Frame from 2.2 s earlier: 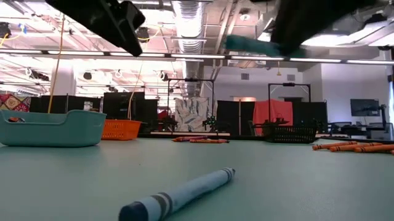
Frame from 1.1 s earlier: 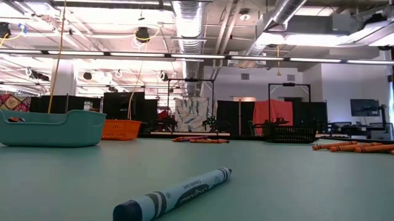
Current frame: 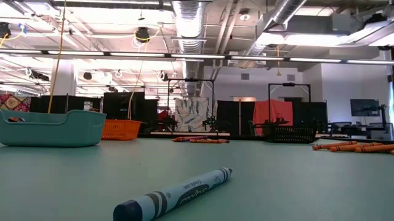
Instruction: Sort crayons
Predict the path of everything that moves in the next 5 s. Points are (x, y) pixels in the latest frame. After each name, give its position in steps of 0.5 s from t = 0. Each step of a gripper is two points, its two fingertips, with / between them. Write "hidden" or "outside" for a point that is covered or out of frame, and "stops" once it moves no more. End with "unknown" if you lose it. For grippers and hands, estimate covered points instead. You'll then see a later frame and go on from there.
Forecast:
teal crayon: hidden hidden (114, 43) (81, 88) (61, 111) (52, 120) hidden hidden hidden hidden hidden
blue crayon: (172, 195) (172, 195) (172, 195) (172, 195) (172, 195) (172, 195) (172, 195) (172, 195) (136, 196) (136, 122) (169, 23)
robot's left gripper: outside outside (137, 18)/(136, 18) (89, 94)/(89, 94) (63, 121)/(62, 122) (60, 124)/(56, 125) (73, 112)/(65, 113) (91, 75)/(82, 73) (98, 51)/(87, 47) (100, 30)/(87, 24) outside
robot's right gripper: outside outside outside (243, 11)/(211, 24) (226, 89)/(190, 89) (247, 157)/(202, 148) (255, 159)/(219, 154) (234, 148)/(209, 145) (221, 210)/(196, 200) (206, 199)/(205, 199) outside

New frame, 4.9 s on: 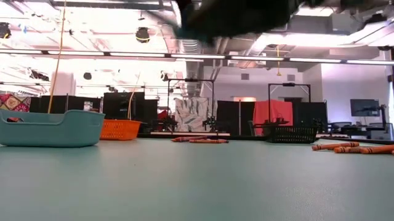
blue crayon: (169, 23) hidden hidden hidden hidden hidden hidden (106, 49) (68, 103) hidden hidden
robot's left gripper: outside outside outside outside outside outside outside (109, 55)/(109, 55) (78, 105)/(77, 105) (78, 119)/(70, 121) (101, 91)/(91, 90)
robot's right gripper: (189, 18)/(189, 18) outside outside outside outside outside outside (277, 15)/(257, 22) outside/(304, 13) outside/(315, 9) outside

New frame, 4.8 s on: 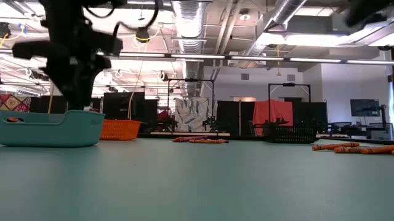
robot's left gripper: (88, 105)/(79, 107) (125, 51)/(111, 42) (153, 62)/(129, 52) (161, 56)/(136, 43) (165, 48)/(141, 33) (170, 44)/(148, 29) (170, 44)/(151, 31) (191, 31)/(186, 25) outside outside outside
robot's right gripper: outside/(362, 21) outside outside outside outside outside outside (357, 8)/(357, 8) outside outside outside

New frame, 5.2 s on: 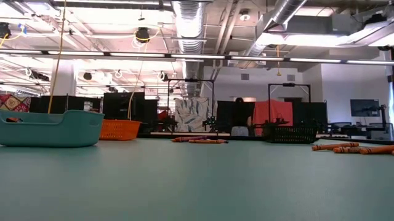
orange crayon: hidden hidden (209, 18) (155, 83) (129, 103) (116, 109) (114, 110) hidden hidden hidden hidden
robot's left gripper: outside outside outside (165, 84)/(164, 84) (138, 104)/(138, 104) (123, 110)/(123, 110) (120, 111)/(120, 112) (123, 111)/(121, 113) (150, 98)/(149, 100) (176, 77)/(172, 77) (181, 93)/(171, 93)
robot's right gripper: outside outside (243, 6)/(235, 5) (282, 82)/(272, 73) (314, 108)/(301, 97) (313, 104)/(301, 94) (311, 103)/(299, 93) (311, 104)/(300, 94) (291, 105)/(285, 95) (263, 108)/(267, 104) (233, 105)/(241, 105)

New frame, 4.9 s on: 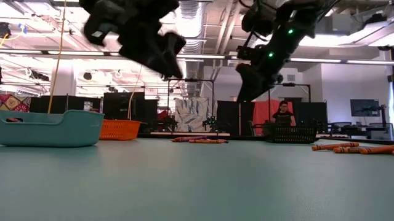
purple crayon: (214, 141) (214, 141) (215, 140) (215, 140) (220, 135) (228, 129) (257, 122) (285, 116) (295, 116) (290, 118) (287, 118)
robot's left gripper: (180, 80)/(171, 80) (189, 112)/(176, 114) (180, 104)/(164, 106) (177, 104)/(159, 105) (167, 107)/(147, 109) (166, 108)/(146, 110) (166, 109)/(146, 110) (182, 94)/(163, 95) (188, 86)/(171, 86) (190, 83)/(173, 83) (190, 84)/(173, 83)
robot's right gripper: (237, 103)/(245, 102) (221, 126)/(230, 125) (220, 143)/(227, 141) (224, 143)/(225, 142) (225, 143)/(225, 143) (229, 127)/(229, 127) (266, 110)/(266, 110) (302, 103)/(302, 103) (306, 114)/(306, 114) (299, 115)/(299, 115) (295, 116)/(295, 115)

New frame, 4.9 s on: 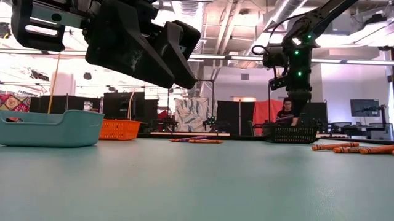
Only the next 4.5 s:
robot's left gripper: (190, 84)/(173, 83) (190, 84)/(173, 84) (193, 82)/(176, 81) (200, 72)/(185, 71) (201, 71)/(186, 70) (201, 71)/(186, 70) (201, 71)/(186, 70) (201, 71)/(186, 70) (220, 67)/(215, 70) (242, 14)/(245, 15)
robot's right gripper: (295, 116)/(295, 115) (294, 115)/(294, 112) (309, 90)/(304, 93) (327, 106)/(316, 109) (339, 145)/(326, 143) (338, 153)/(327, 151) (329, 152)/(329, 152) (316, 139)/(316, 139) (286, 107)/(286, 107) outside

